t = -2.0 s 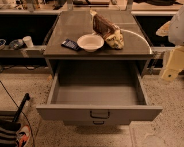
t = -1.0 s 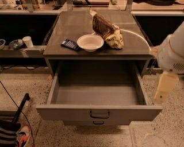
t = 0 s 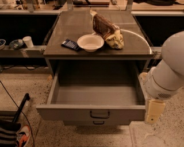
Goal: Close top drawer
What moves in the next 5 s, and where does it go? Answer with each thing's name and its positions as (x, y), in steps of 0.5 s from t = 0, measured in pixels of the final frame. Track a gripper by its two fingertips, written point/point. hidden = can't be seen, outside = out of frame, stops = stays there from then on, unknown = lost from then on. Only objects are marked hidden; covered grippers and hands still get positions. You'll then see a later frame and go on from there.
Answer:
robot gripper with yellow fingers: (140, 75)/(148, 123) (136, 89)/(141, 120) (134, 101)/(136, 112) (135, 104)/(136, 108) (134, 105)/(135, 109) (134, 105)/(135, 110) (134, 105)/(135, 110) (134, 106)/(134, 112) (134, 108)/(135, 114) (134, 111)/(136, 116) (135, 113)/(136, 119)

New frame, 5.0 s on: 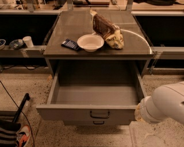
grey drawer with black handle: (99, 91) (99, 91) (98, 90) (98, 88) (98, 87) (98, 80) stops
robot gripper with yellow fingers: (135, 113)/(136, 119) (133, 114)/(134, 120) (131, 113)/(132, 119) (128, 110)/(130, 120) (128, 107)/(131, 127) (129, 95)/(132, 134) (125, 97)/(129, 128) (122, 100)/(125, 117) (122, 101)/(124, 111) (122, 102)/(123, 107) (121, 100)/(123, 112)

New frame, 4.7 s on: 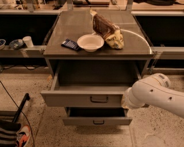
grey drawer with black handle: (98, 82) (98, 80) (98, 77) (98, 74) (98, 74) (98, 74) (98, 74) (98, 74) (98, 72) stops
robot gripper with yellow fingers: (122, 102)/(123, 107) (121, 98)/(124, 114) (121, 92)/(125, 120) (121, 87)/(126, 121) (120, 88)/(125, 117) (121, 93)/(122, 104) (120, 91)/(122, 102) (120, 87)/(122, 106) (120, 83)/(123, 110) (120, 79)/(124, 112) (121, 80)/(124, 107)

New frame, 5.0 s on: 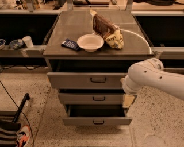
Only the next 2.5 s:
robot gripper with yellow fingers: (121, 80)/(124, 107) (121, 84)/(123, 97) (121, 86)/(122, 91) (121, 86)/(122, 89) (120, 86)/(121, 89) (121, 78)/(123, 100)

